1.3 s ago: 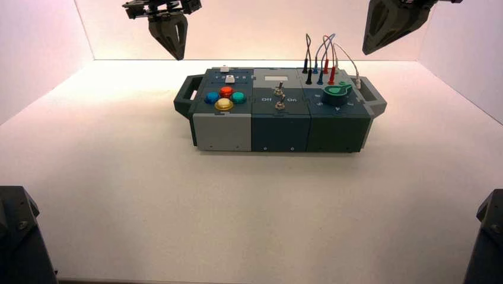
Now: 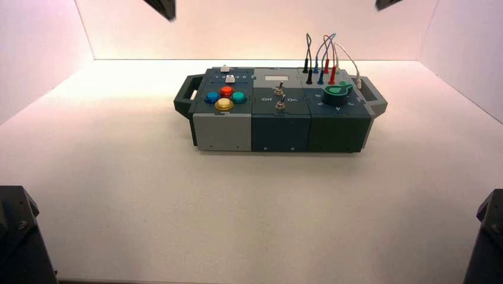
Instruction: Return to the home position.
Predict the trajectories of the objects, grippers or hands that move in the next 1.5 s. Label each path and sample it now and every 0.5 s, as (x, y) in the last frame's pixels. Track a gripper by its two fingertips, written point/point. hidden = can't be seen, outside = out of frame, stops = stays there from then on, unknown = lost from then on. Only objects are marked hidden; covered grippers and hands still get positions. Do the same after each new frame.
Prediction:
robot's left gripper: (173, 18)/(173, 18) outside outside outside
robot's right gripper: (383, 3)/(383, 3) outside outside outside

